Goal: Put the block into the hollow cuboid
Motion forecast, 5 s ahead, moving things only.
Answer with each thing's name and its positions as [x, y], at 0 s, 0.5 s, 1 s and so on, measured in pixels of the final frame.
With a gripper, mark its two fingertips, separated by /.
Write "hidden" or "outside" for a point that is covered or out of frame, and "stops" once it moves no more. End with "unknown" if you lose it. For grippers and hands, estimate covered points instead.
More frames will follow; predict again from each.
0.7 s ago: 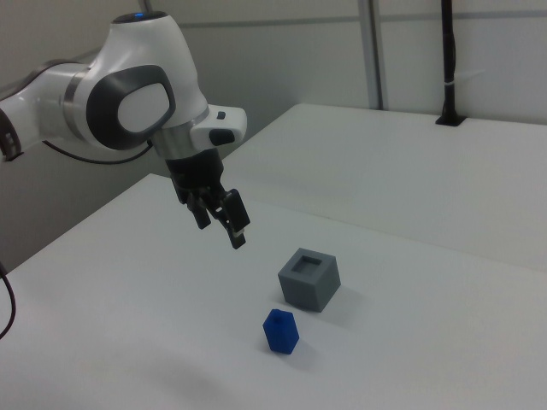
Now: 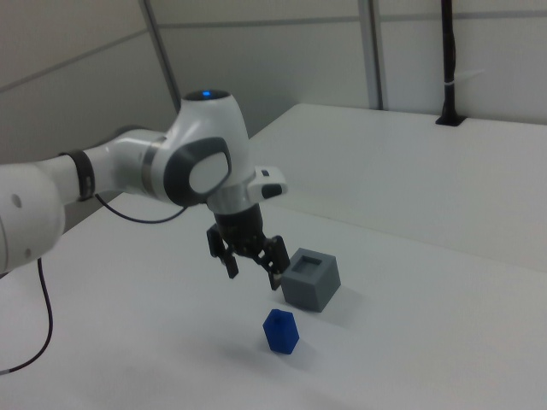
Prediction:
blue block: [281, 331] [281, 331] [282, 331] [284, 331] [294, 291] [304, 250] [300, 250] [298, 251] [297, 252] [300, 255] [302, 258]
gripper: [276, 286]/[237, 276] [293, 313]/[254, 304] [299, 331]/[264, 324] [293, 330]/[272, 326] [291, 262]/[270, 256] [311, 254]/[292, 248] [309, 252]/[290, 246] [305, 255]/[286, 249] [306, 255]/[287, 249] [308, 256]/[289, 251] [309, 262]/[290, 257]

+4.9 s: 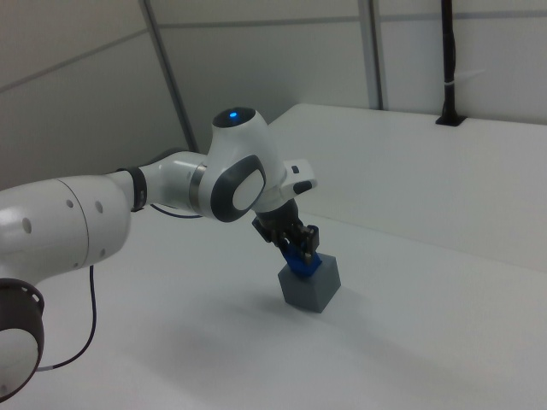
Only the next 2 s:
gripper: [309, 261]/[290, 256] [314, 261]/[284, 252] [301, 244]/[264, 235] [267, 237]/[229, 227] [261, 232]/[222, 221]

